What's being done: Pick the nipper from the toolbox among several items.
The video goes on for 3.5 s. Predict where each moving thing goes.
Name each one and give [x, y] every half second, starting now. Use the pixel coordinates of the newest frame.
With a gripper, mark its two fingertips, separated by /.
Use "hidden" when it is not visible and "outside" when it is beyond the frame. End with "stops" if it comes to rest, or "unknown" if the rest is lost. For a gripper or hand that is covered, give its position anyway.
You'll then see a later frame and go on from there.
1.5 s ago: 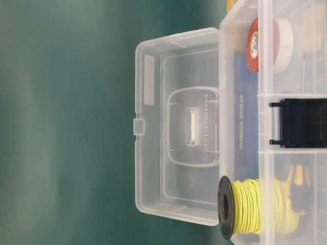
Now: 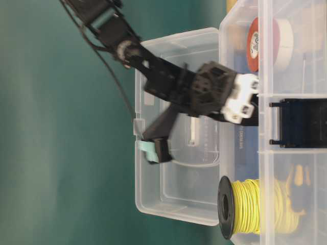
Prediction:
blue-handled needle-nose pliers: hidden [256, 125] [212, 115] [240, 106] hidden hidden hidden hidden
black robot gripper: [287, 125]/[286, 115] [265, 125]/[264, 118] [210, 111]/[208, 103] [225, 99]/[230, 86] outside outside [225, 53]/[253, 27] outside

